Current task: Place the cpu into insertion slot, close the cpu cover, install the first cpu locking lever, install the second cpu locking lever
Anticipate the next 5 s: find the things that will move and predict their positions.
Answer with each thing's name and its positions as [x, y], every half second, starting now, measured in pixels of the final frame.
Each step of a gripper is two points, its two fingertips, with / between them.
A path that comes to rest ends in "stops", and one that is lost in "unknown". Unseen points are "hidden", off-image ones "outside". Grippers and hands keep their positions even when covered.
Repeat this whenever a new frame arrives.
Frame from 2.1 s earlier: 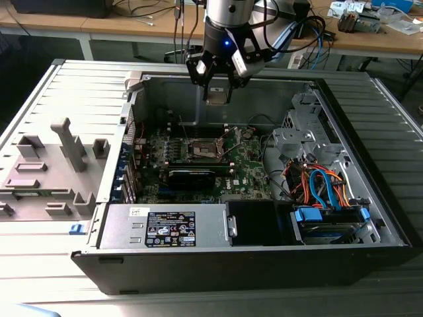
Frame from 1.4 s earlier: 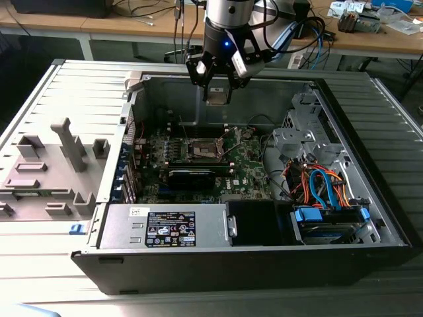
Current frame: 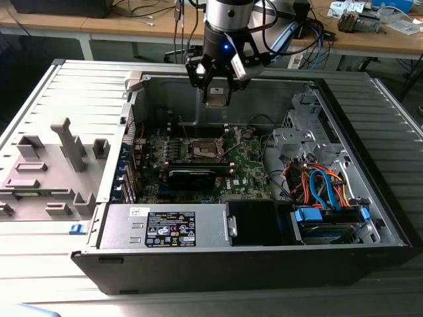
silver CPU chip: [216, 102] [216, 104] [216, 104] [215, 104] [215, 105] [215, 106] [215, 107] [215, 108] [215, 109] stops
gripper: [226, 103]/[206, 102] [226, 103]/[206, 102] [226, 106]/[206, 105] [226, 106]/[206, 105] [225, 107]/[206, 106] [225, 108]/[206, 107] [225, 108]/[206, 107] [225, 109]/[206, 108] [225, 110]/[205, 109] [224, 111]/[204, 110] [223, 113]/[203, 111]

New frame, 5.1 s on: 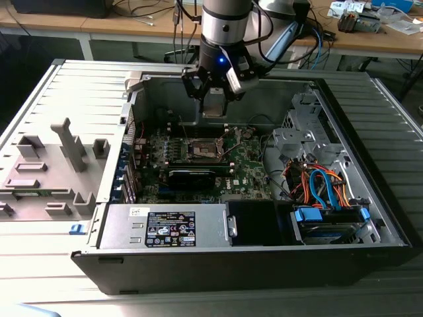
silver CPU chip: [213, 112] [211, 113] [210, 114] [210, 116] [209, 116] stops
gripper: [223, 113]/[203, 112] [221, 115]/[202, 114] [221, 117]/[201, 116] [220, 118]/[200, 117] [219, 119]/[199, 118] stops

